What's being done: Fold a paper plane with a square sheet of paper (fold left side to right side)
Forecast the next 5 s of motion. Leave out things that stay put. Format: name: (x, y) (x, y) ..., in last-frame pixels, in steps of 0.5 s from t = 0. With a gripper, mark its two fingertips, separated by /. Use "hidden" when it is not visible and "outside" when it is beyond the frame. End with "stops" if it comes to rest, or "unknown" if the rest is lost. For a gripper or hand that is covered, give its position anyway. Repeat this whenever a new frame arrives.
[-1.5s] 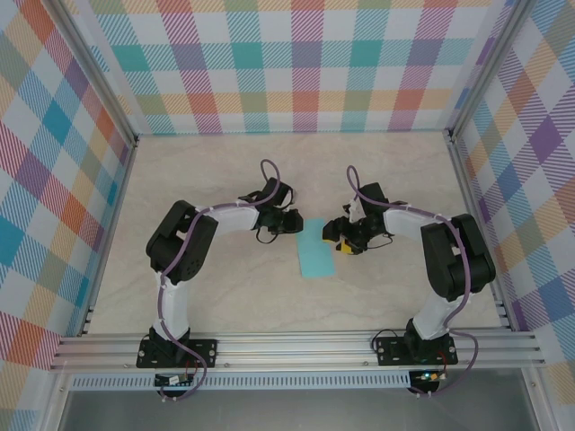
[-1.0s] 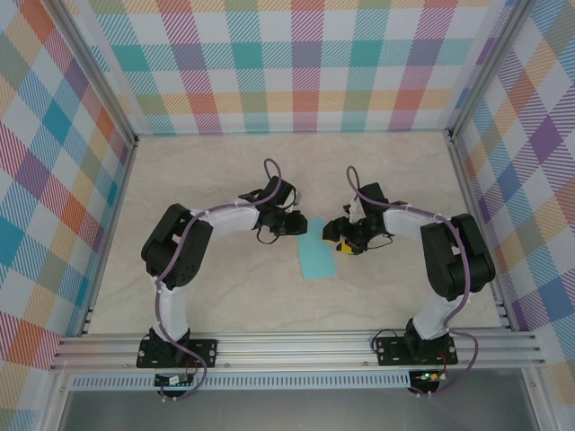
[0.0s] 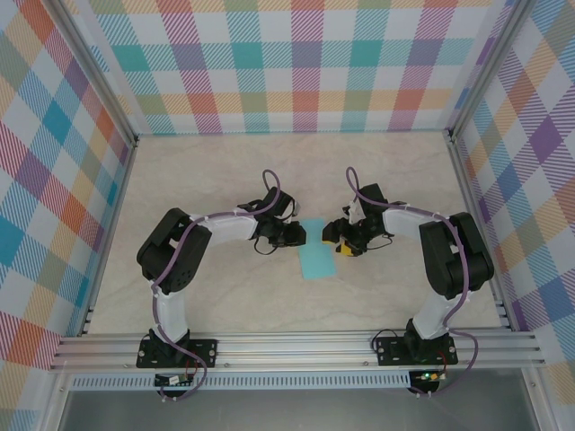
light blue paper: (315, 248) (315, 248) (315, 248) (315, 248) (313, 247) (312, 247) (312, 246) (312, 245) (312, 243) (316, 233) (321, 234)
robot's left gripper: (299, 242)/(304, 242) (299, 245)/(304, 244) (299, 245)/(303, 244) (299, 245)/(303, 244) (286, 243)/(299, 243) (279, 251)/(294, 255) (297, 262)/(315, 275) (294, 250)/(313, 264) (288, 243)/(308, 257) (276, 237)/(299, 250) (263, 229)/(287, 241)
robot's right gripper: (322, 242)/(336, 250) (322, 243)/(336, 251) (321, 244)/(335, 252) (316, 246)/(328, 253) (314, 239)/(323, 244) (315, 239)/(316, 240) (317, 239)/(318, 240) (318, 236)/(319, 236) (318, 231)/(319, 232) (315, 229)/(316, 229) (327, 218)/(328, 219)

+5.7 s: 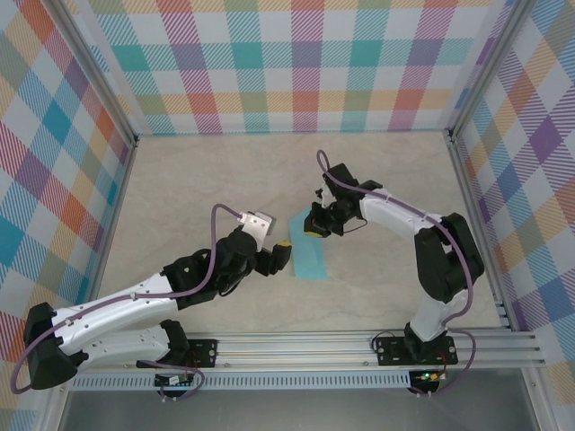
robot's left gripper: (262, 231)/(287, 244) (284, 258)/(306, 275) (297, 262)/(320, 278) (301, 258)/(319, 268) (310, 265)/(310, 265) (310, 268)/(310, 268) (311, 265)/(311, 265) (305, 263)/(305, 263) (301, 261)/(301, 261) (294, 258)/(294, 258) (291, 258)/(291, 258)
robot's right gripper: (305, 232)/(306, 233) (302, 233)/(303, 234) (302, 233)/(303, 234) (302, 234)/(303, 235) (300, 234)/(305, 236) (300, 220)/(317, 227) (331, 216)/(346, 222) (324, 261)/(325, 261) (321, 273)/(323, 273) stops

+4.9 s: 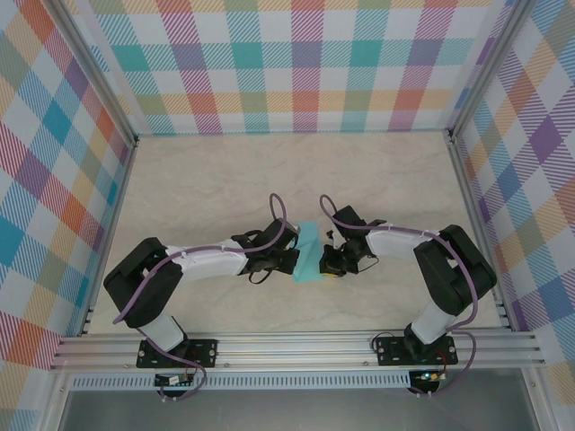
robot's right gripper: (322, 273)/(323, 274) (322, 273)/(323, 274) (322, 273)/(323, 274) (322, 273)/(323, 274) (322, 273)/(323, 274) (322, 273)/(323, 274) (322, 273)/(323, 274) (321, 273)/(323, 274) (313, 256)/(314, 257) (304, 252)/(304, 252) (307, 255)/(308, 255)

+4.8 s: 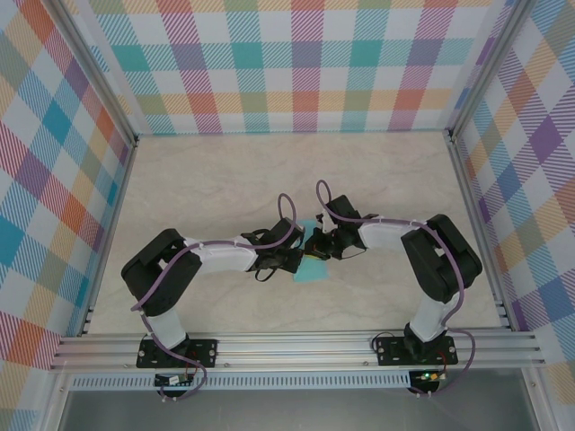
robot's left gripper: (294, 258)/(294, 258) (295, 258)/(295, 258) (290, 255)/(298, 258) (300, 260)/(306, 262) (303, 269)/(308, 270) (300, 272)/(304, 273) stops
robot's right gripper: (304, 254)/(305, 254) (309, 256)/(310, 256) (310, 257)/(310, 257) (310, 257)/(311, 257) (310, 257)/(311, 257) (310, 257)/(311, 257) (312, 253)/(312, 253) (307, 265)/(307, 265) (308, 265)/(308, 265) (318, 256)/(318, 256) (312, 253)/(312, 253)

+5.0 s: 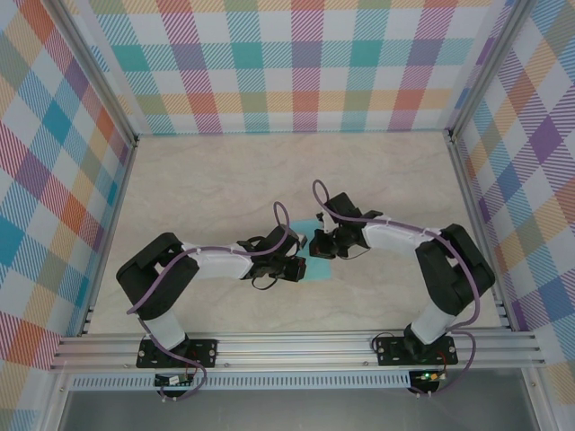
light blue paper: (311, 250) (312, 248) (328, 237) (329, 238) (330, 238) (329, 240) (327, 243) stops
robot's left gripper: (302, 272)/(302, 272) (302, 271)/(302, 271) (302, 269)/(302, 269) (317, 258)/(318, 258) (325, 260)/(325, 260) (321, 260)/(321, 260) (311, 266)/(311, 266) (310, 258)/(310, 258) (313, 261)/(313, 261) (309, 264)/(309, 264) (302, 265)/(302, 265)
robot's right gripper: (312, 253)/(312, 253) (315, 254)/(315, 254) (330, 243)/(330, 243) (330, 245)/(330, 245) (330, 246)/(330, 246) (330, 247)/(330, 247) stops

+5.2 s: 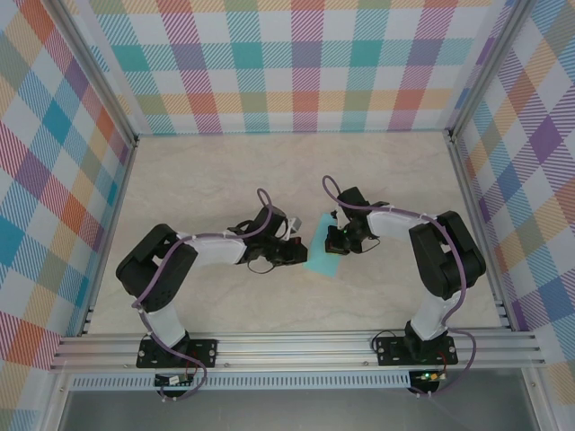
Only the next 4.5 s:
robot's left gripper: (307, 258)/(307, 258) (309, 262)/(309, 262) (308, 262)/(308, 262) (308, 262)/(308, 262) (308, 262)/(308, 262) (308, 262)/(308, 262) (308, 262)/(308, 262) (304, 254)/(310, 253) (305, 245)/(315, 243) (314, 243)/(314, 243)
robot's right gripper: (328, 251)/(328, 251) (328, 250)/(328, 250) (319, 254)/(319, 254) (320, 258)/(321, 258) (328, 255)/(328, 255) (337, 252)/(337, 252) (346, 248)/(346, 248) (344, 235)/(356, 237) (335, 245)/(358, 252) (331, 246)/(354, 256)

